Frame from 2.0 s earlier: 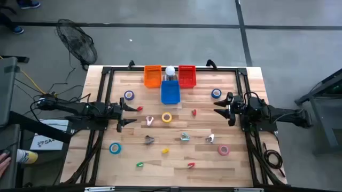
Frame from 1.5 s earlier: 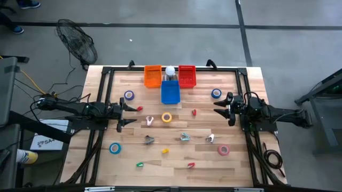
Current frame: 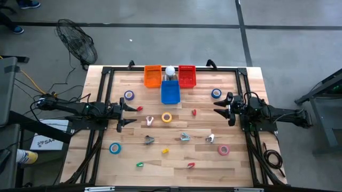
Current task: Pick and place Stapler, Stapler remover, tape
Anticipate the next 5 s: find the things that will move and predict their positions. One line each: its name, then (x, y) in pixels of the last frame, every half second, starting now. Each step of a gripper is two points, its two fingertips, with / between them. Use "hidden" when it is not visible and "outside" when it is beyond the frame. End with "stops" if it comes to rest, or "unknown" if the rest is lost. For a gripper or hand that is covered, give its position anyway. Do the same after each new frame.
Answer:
robot's right gripper: (213, 110)/(213, 104) (213, 110)/(214, 103) (213, 110)/(214, 103) (214, 104)/(215, 98) (218, 90)/(222, 85) (223, 85)/(228, 80) (220, 93)/(224, 88) (217, 96)/(220, 92) (214, 98)/(217, 93) (214, 99)/(216, 95) (214, 98)/(215, 96)

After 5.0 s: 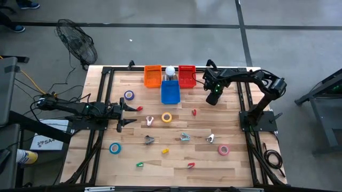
robot's right gripper: (214, 98)/(215, 96) (215, 97)/(215, 96) (204, 85)/(204, 84) (194, 81)/(194, 80) (188, 81)/(188, 81) (189, 85)/(189, 83) (189, 85)/(189, 81) (187, 78)/(188, 74) (198, 85)/(199, 82) (212, 105)/(214, 102) (220, 125)/(222, 121)

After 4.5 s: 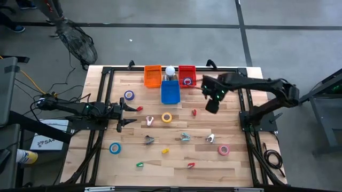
pink tape roll: (223, 150) (223, 150) (223, 150) hidden hidden hidden hidden hidden (189, 70) hidden hidden
robot's right gripper: (212, 105)/(214, 102) (220, 125)/(222, 121) (220, 140)/(224, 138) (219, 150)/(223, 148) (218, 152)/(222, 150) (220, 152)/(221, 151) (227, 134)/(228, 133) (206, 96)/(207, 95) (191, 77)/(191, 76) (187, 75)/(188, 75) (187, 75)/(187, 74)

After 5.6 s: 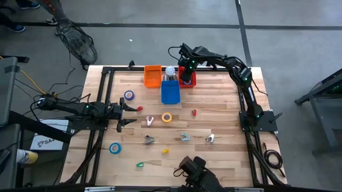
robot's right gripper: (186, 76)/(186, 75) (186, 76)/(188, 73) (188, 75)/(190, 70) (189, 87)/(190, 82) (187, 94)/(187, 90) (186, 101)/(185, 96) (185, 108)/(184, 103) (176, 119)/(174, 114) (172, 124)/(169, 119) stops

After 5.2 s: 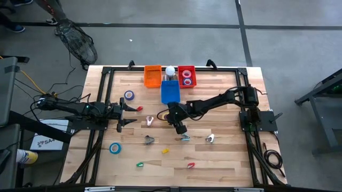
yellow tape roll: (167, 117) (170, 116) hidden hidden (188, 71) stops
robot's right gripper: (169, 124)/(167, 119) (169, 120)/(169, 118) (181, 112)/(181, 111) (187, 84)/(187, 83) (186, 72)/(186, 71) (184, 73)/(185, 73) (184, 73)/(185, 73) (184, 74)/(186, 73) (185, 74)/(187, 72) (184, 74)/(188, 71) (188, 75)/(191, 71)

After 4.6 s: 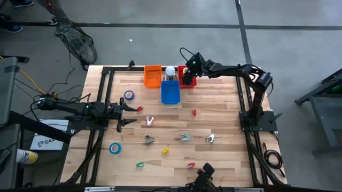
robot's right gripper: (185, 74)/(188, 70) (189, 76)/(193, 72) (191, 85)/(195, 81) (196, 95)/(200, 90) (198, 110)/(202, 106) (195, 114)/(200, 111) (194, 114)/(201, 109) (192, 113)/(200, 109) (191, 114)/(198, 110) (193, 113)/(196, 111) (194, 114)/(195, 113)

